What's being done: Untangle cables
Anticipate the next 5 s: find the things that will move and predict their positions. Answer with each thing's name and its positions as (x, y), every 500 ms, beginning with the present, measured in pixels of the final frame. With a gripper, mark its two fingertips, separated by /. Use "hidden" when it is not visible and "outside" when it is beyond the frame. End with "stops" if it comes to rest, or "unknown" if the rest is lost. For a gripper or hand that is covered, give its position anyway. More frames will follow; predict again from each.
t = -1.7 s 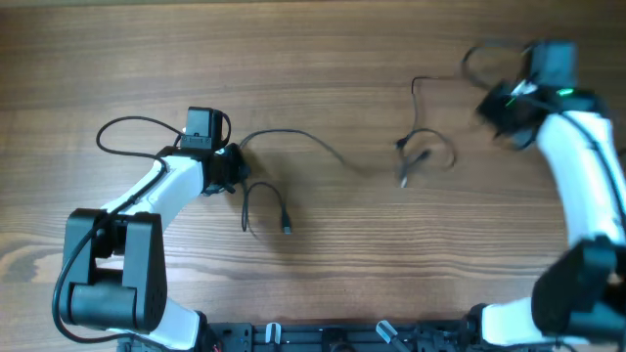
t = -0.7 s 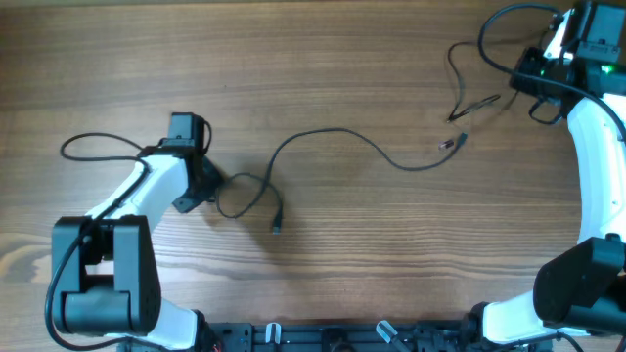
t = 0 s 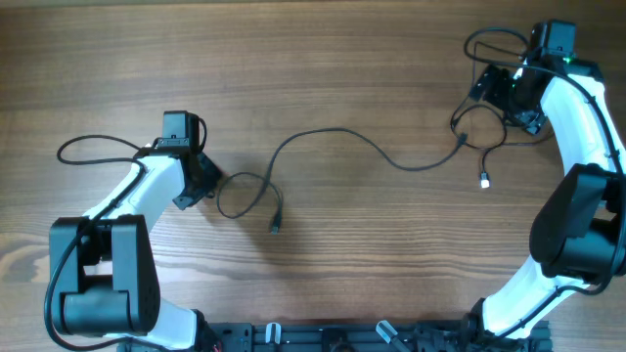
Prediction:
thin black USB cable: (492, 112) (496, 108) (499, 106) (499, 106) (501, 106) (502, 107) (504, 107) (500, 110) (478, 112) (464, 114) (462, 117)
robot's left gripper: (201, 190)/(206, 186) (200, 189)/(216, 175) (199, 192)/(218, 175) (199, 192)/(219, 175) (199, 192)/(219, 175) (199, 192)/(219, 175) (199, 192)/(218, 175) (200, 190)/(216, 176) (200, 182)/(217, 167) stops
robot's right gripper: (478, 95)/(517, 120) (490, 125)/(528, 149) (514, 117)/(555, 137) (516, 113)/(554, 124) (515, 108)/(556, 124) (531, 102)/(571, 122) (548, 130)/(550, 131) (545, 140)/(545, 140) (472, 114)/(473, 114) (457, 110)/(494, 138) (465, 128)/(487, 166)

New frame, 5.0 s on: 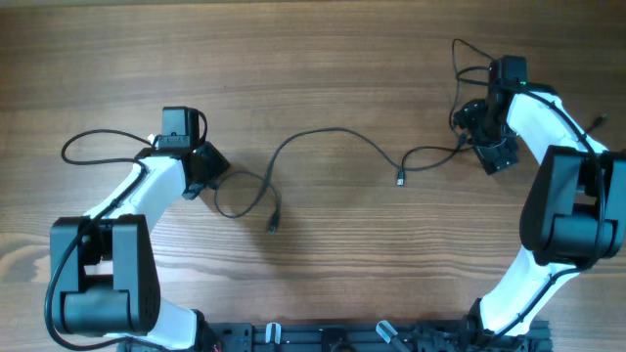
thin black USB cable: (462, 117) (515, 97) (568, 77) (587, 62) (581, 51) (579, 48) (580, 50) stops
robot's left gripper: (200, 181)/(219, 164) (200, 181)/(221, 162) (199, 182)/(221, 162) (200, 182)/(222, 161) (200, 183)/(222, 163) (200, 183)/(223, 163) (198, 185)/(230, 156) (190, 178)/(226, 149) (184, 202)/(218, 169) (200, 226)/(225, 200) (229, 210)/(233, 206)
robot's right gripper: (465, 128)/(487, 166) (488, 136)/(488, 136) (587, 49)/(588, 49) outside (624, 39)/(624, 39) (590, 47)/(605, 85) outside (475, 68)/(518, 100) (395, 148)/(437, 152) (394, 147)/(436, 155) (394, 143)/(435, 155)

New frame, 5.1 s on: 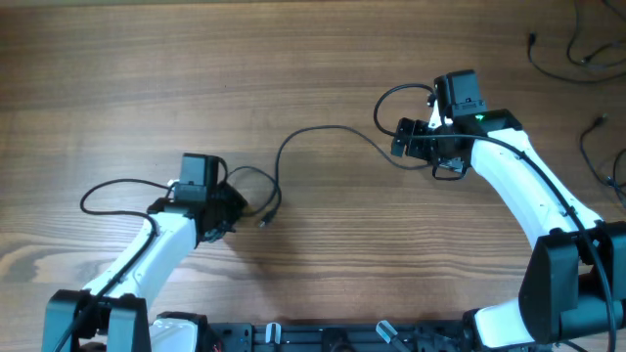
thick black cable: (317, 166) (326, 163) (342, 162) (337, 162) (333, 162) (333, 165) (333, 168) stops
robot's left gripper: (236, 209)/(236, 209) (259, 202)/(259, 202) (298, 214)/(298, 214) (303, 207)/(305, 206) (300, 183)/(301, 182) (281, 198)/(308, 170) (241, 203)/(264, 170) (237, 207)/(260, 174) (224, 201)/(247, 168) (185, 187)/(196, 148) (184, 197)/(193, 156)
robot's right gripper: (394, 144)/(435, 156) (424, 149)/(454, 172) (434, 157)/(434, 158) (402, 144)/(402, 144) (349, 166)/(350, 166) (392, 135)/(432, 150) (430, 140)/(455, 153) (433, 142)/(434, 142) (417, 123)/(417, 123) (310, 164)/(311, 164) (284, 191)/(316, 183)

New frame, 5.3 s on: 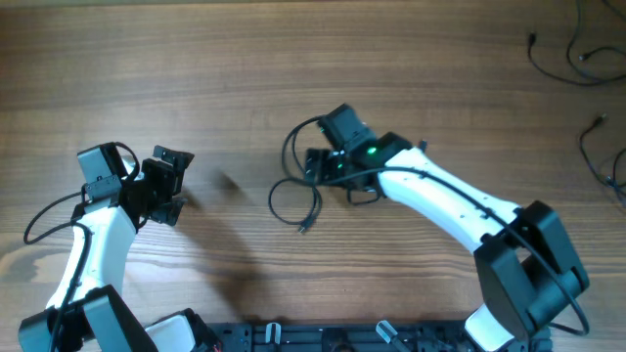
thick black cable: (329, 170) (329, 170) (329, 170) (327, 170) (326, 170) (326, 170) (326, 170) (335, 155) (349, 141) (363, 137) (360, 146)
robot's right gripper: (310, 170)/(353, 176) (379, 136)/(415, 156) (417, 147)/(436, 159) (416, 148)/(417, 149) (375, 129)/(376, 129) (287, 181)/(287, 181) (288, 191)/(311, 181) (314, 185)/(314, 185) (374, 122)/(375, 122) (369, 149)/(379, 147) (351, 153)/(387, 141)

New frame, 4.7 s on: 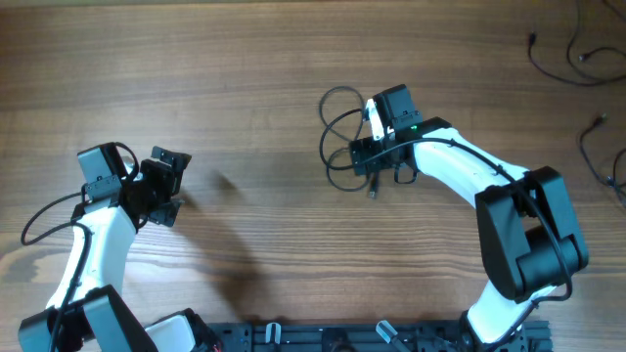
thick black cable: (360, 146) (360, 146) (363, 144) (414, 120) (507, 90) stops
robot's left gripper: (180, 199)/(190, 158) (180, 199)/(190, 158) (180, 199)/(190, 158) (180, 197)/(189, 156) (180, 197)/(189, 156) (179, 197)/(189, 156) (179, 197)/(189, 156) (179, 154)/(203, 132) (141, 152)/(185, 145) (152, 176)/(192, 161) (154, 178)/(193, 163)
robot's right gripper: (353, 159)/(393, 148) (354, 155)/(380, 144) (360, 156)/(361, 156) (422, 109)/(422, 109) (524, 91)/(525, 91) (500, 95)/(532, 75) (564, 54)/outside (624, 65)/outside (596, 158)/outside (527, 247)/outside (527, 260)/(624, 280)

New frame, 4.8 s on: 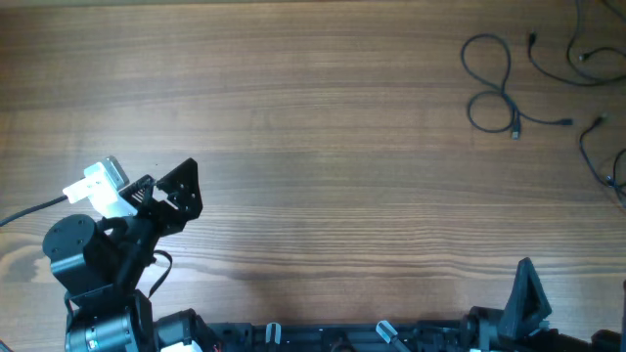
robot's left gripper: (152, 176)/(192, 161) (154, 178)/(194, 163) (173, 180)/(216, 176) (180, 209)/(230, 231) (193, 230)/(239, 250) (163, 194)/(213, 198) (162, 185)/(206, 179) (166, 190)/(211, 182) stops
robot's right gripper: (526, 259)/outside (525, 259)/(620, 279) (522, 256)/(613, 272) (522, 256)/(613, 272) (521, 255)/(613, 271) (519, 256)/(609, 271) (518, 256)/(608, 271) (518, 256)/(608, 271) (518, 270)/outside (517, 221)/(600, 211) (462, 180)/(517, 175)

